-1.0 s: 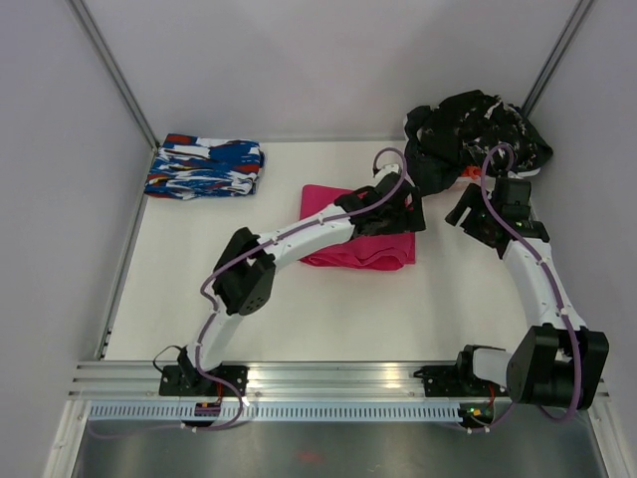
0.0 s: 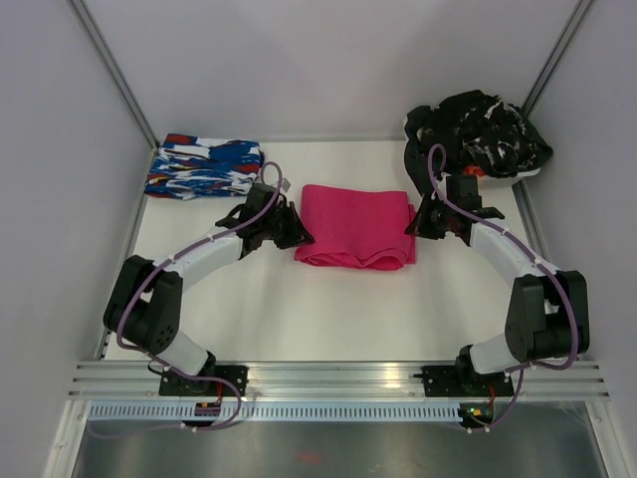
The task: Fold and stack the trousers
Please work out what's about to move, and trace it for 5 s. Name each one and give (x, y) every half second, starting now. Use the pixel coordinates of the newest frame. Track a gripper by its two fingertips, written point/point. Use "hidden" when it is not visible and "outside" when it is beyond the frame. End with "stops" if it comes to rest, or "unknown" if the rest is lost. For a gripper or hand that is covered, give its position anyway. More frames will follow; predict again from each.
pink trousers: (356, 227) (356, 227) (355, 228) (354, 228) (354, 228) (331, 202) (282, 163) (228, 148) (212, 150) (211, 163) (211, 162)
robot's left gripper: (313, 240)/(313, 240) (331, 270)/(331, 270) (325, 260)/(332, 259) (284, 216)/(309, 211) (292, 233)/(312, 228) (303, 222)/(303, 222) (236, 138)/(236, 138) (178, 152)/(178, 152) (162, 155)/(162, 155) (163, 166)/(163, 166) (161, 160)/(161, 160)
robot's right gripper: (406, 231)/(406, 231) (389, 239)/(389, 239) (393, 257)/(394, 257) (396, 219)/(422, 223) (396, 238)/(414, 243) (394, 235)/(394, 235) (324, 160)/(324, 160) (273, 157)/(273, 157) (255, 161)/(255, 161) (251, 168)/(251, 168) (249, 161)/(249, 161)

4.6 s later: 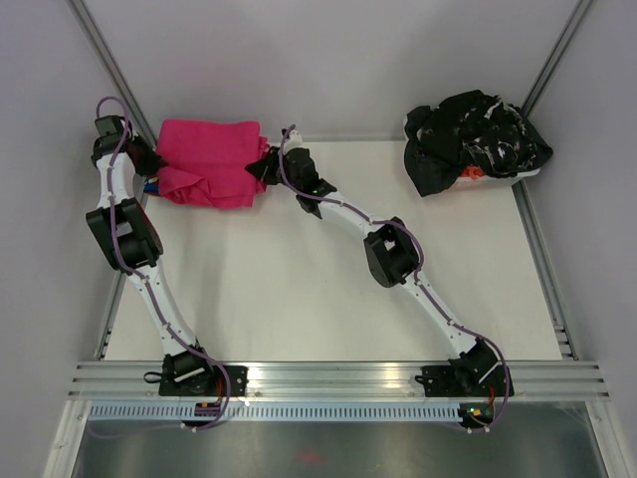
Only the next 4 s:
robot's left gripper: (163, 166)/(163, 166) (160, 159)/(160, 159) (162, 158)/(162, 158) (147, 170)/(158, 158) (121, 127)/(143, 113) (162, 146)/(162, 146) (172, 183)/(172, 183) (159, 193)/(166, 186) (185, 143)/(219, 133)
robot's right gripper: (251, 167)/(251, 167) (249, 161)/(249, 161) (250, 165)/(250, 165) (260, 150)/(281, 149) (268, 108)/(292, 103) (308, 158)/(328, 154) (309, 160)/(331, 155) (313, 166)/(337, 162) (375, 150)/(409, 149)

